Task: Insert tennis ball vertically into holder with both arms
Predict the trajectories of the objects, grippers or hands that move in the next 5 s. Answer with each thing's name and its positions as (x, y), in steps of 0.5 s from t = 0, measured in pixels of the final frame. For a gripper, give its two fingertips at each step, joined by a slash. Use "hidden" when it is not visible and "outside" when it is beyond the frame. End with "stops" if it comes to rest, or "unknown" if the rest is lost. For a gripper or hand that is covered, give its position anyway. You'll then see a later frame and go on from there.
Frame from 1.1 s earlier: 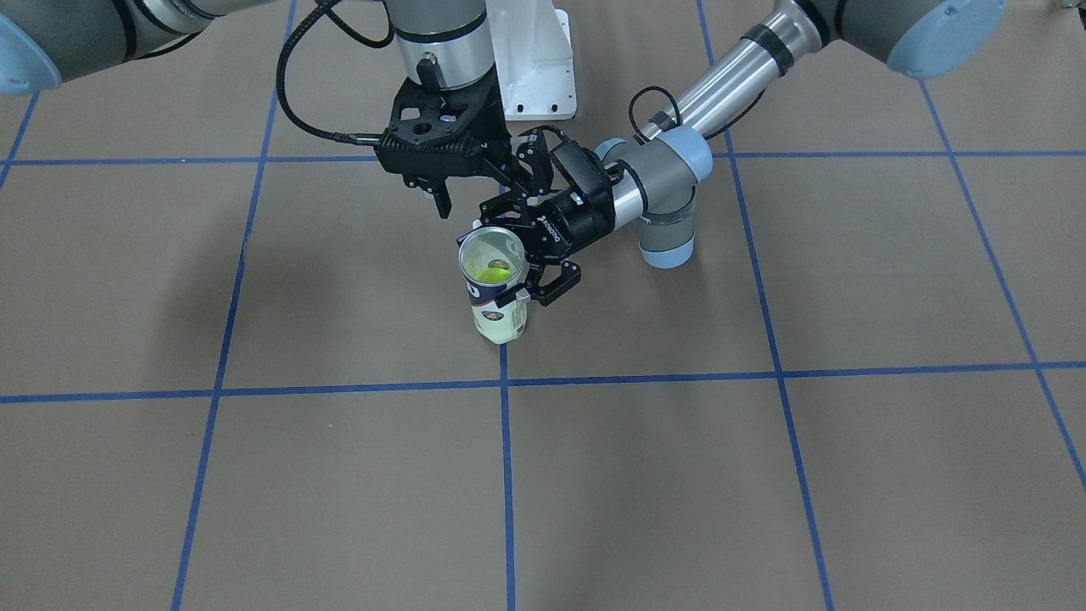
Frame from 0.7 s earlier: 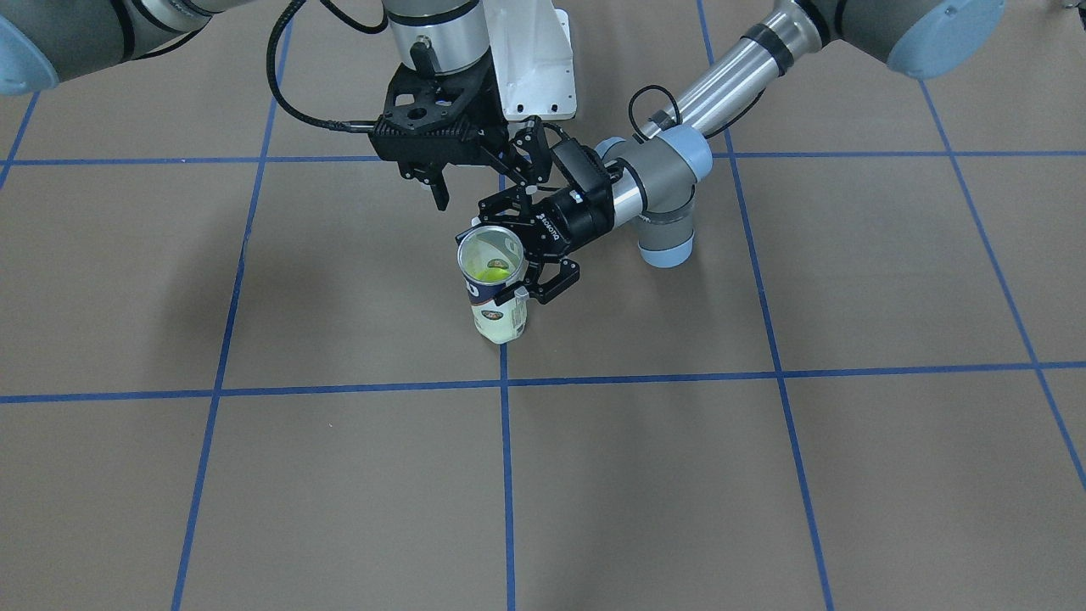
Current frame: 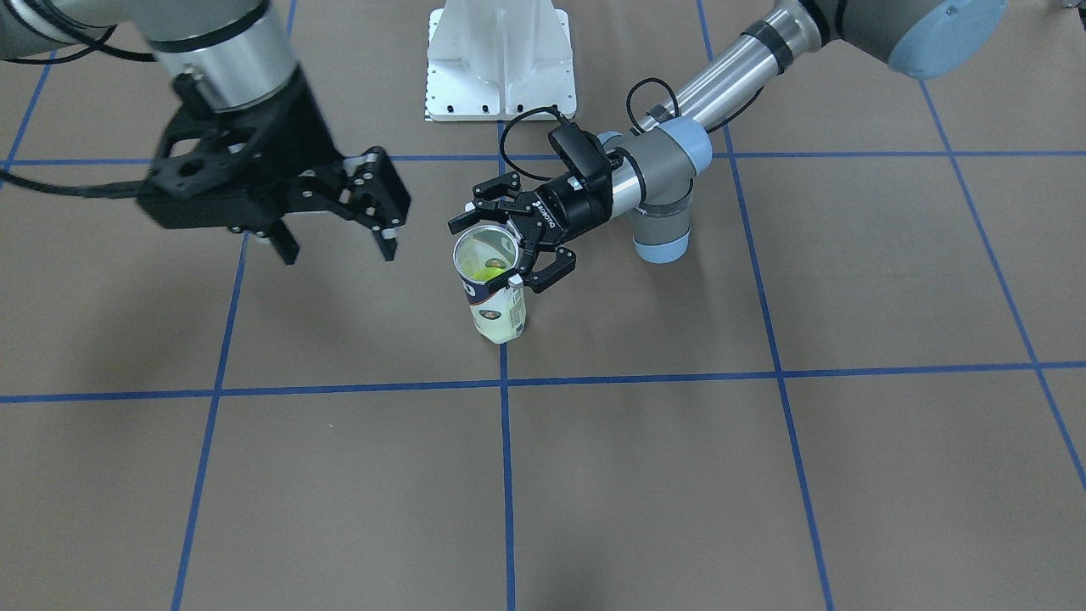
robot's left gripper: (485, 286)/(450, 231) (479, 272)/(443, 215) (495, 287)/(454, 227) (595, 320)/(538, 258) (820, 394)/(739, 325) (1060, 408)/(959, 346) outside outside outside outside outside
robot's right gripper: (384, 279)/(295, 280) (181, 355)/(76, 362) outside outside outside outside outside outside outside stops

